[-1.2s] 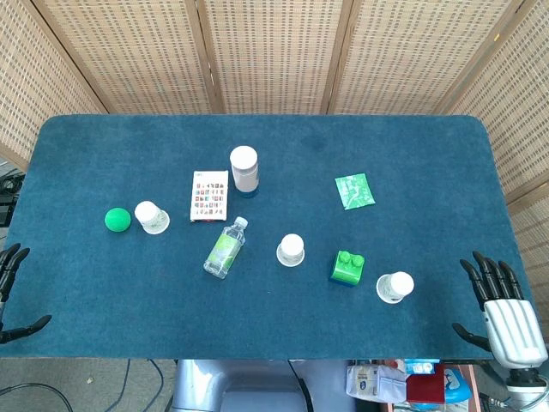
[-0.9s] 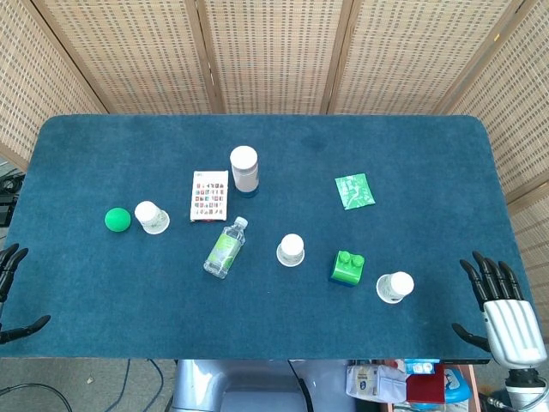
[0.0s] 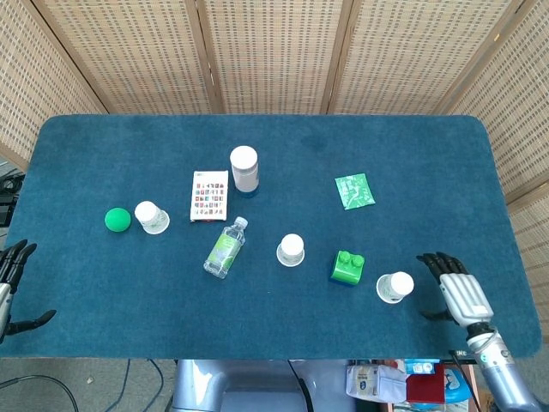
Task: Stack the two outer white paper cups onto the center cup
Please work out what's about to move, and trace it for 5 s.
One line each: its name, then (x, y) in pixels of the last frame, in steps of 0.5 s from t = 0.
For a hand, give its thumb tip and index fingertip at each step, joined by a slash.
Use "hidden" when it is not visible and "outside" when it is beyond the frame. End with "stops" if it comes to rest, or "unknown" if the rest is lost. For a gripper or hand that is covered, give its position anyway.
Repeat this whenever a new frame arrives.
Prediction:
white paper cup: (395, 287) (393, 288) (391, 290) (389, 286) (384, 270) (354, 243) (311, 239) (294, 240) (290, 245) (289, 251) (289, 251)
left robot hand: (56, 311)/(36, 245) (55, 311)/(35, 244) (55, 311)/(35, 245) (55, 311)/(35, 245) (56, 311)/(37, 244) (57, 308)/(37, 242) (57, 305)/(38, 240) (57, 305)/(39, 240) (57, 305)/(38, 240) (76, 289)/(64, 225) (113, 261)/(113, 198)
right robot hand: (420, 313)/(417, 257) (409, 306)/(407, 266) (402, 301)/(402, 273) (400, 298)/(401, 270) (396, 283)/(397, 255) (365, 255)/(364, 226) (321, 247)/(319, 220) (307, 251)/(300, 219) (313, 253)/(303, 202) (355, 269)/(347, 207) (422, 299)/(423, 239)

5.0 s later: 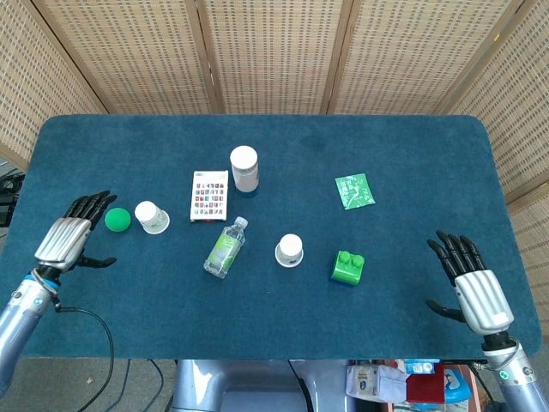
white paper cup: (152, 218) (152, 218) (152, 216) (151, 211) (172, 209) (243, 234) (285, 240) (292, 242) (293, 243) (291, 245) (289, 249)
left robot hand: (116, 259)/(117, 196) (139, 241)/(145, 187) (149, 230)/(154, 191) (149, 219)/(150, 195) (166, 220)/(172, 193) (234, 243)/(250, 216) (277, 249)/(294, 222) (286, 249)/(303, 224) (286, 249)/(306, 221) (279, 247)/(308, 209) (273, 245)/(304, 201)
right robot hand: (426, 301)/(428, 241) (439, 305)/(445, 246) (443, 301)/(452, 242) (444, 299)/(453, 239) (444, 299)/(453, 239) (445, 299)/(455, 239) (453, 297)/(468, 237) (457, 297)/(474, 236) stops

